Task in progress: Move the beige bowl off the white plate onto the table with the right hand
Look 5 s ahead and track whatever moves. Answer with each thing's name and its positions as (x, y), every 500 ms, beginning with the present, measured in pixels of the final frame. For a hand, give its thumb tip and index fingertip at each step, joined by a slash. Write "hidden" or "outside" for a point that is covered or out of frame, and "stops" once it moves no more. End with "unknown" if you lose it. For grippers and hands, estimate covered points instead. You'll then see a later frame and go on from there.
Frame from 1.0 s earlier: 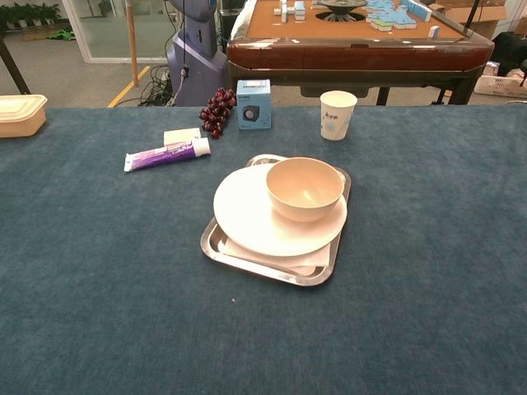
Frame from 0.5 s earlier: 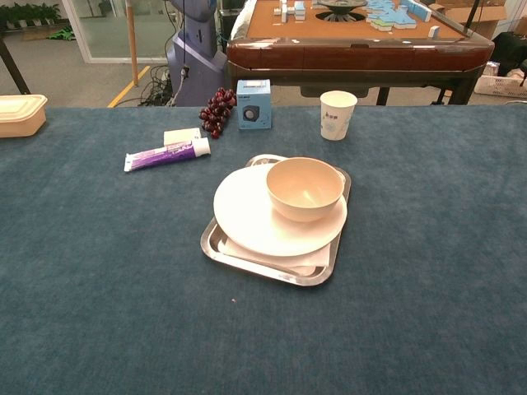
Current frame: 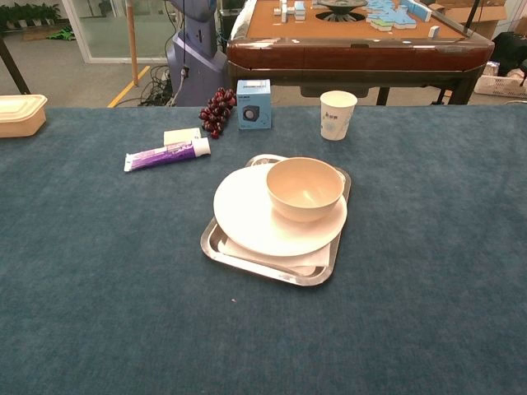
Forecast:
beige bowl: (305, 189) (305, 189) (305, 189) (305, 189) (305, 189) (305, 189) (305, 189) (305, 189) (307, 186) (317, 172) (327, 156)
right robot hand: outside (501, 176)/(431, 109) (421, 178)/(364, 129) (384, 191)/(339, 154) (359, 204)/(326, 175) (353, 213)/(327, 186) (349, 213)/(337, 189) (349, 210)/(340, 188) (339, 200)/(338, 187) (338, 188)/(337, 174) (341, 171)/(343, 156)

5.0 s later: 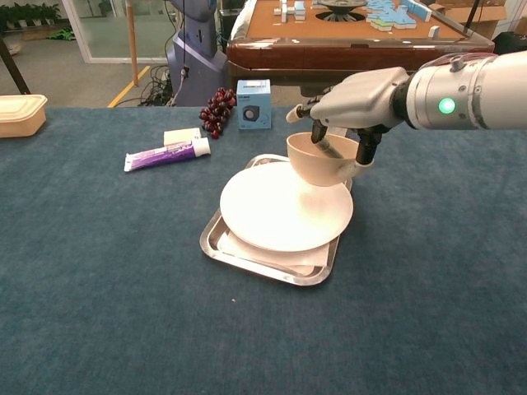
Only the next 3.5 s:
beige bowl: (324, 159) (374, 133) (407, 146) (431, 164) (412, 180) (406, 189) stops
right robot hand: (339, 172)/(340, 158) (374, 161)/(380, 144) (412, 171)/(419, 155) (434, 186)/(442, 171) (420, 200)/(426, 187) (419, 208)/(411, 191) (431, 190)/(387, 157) outside

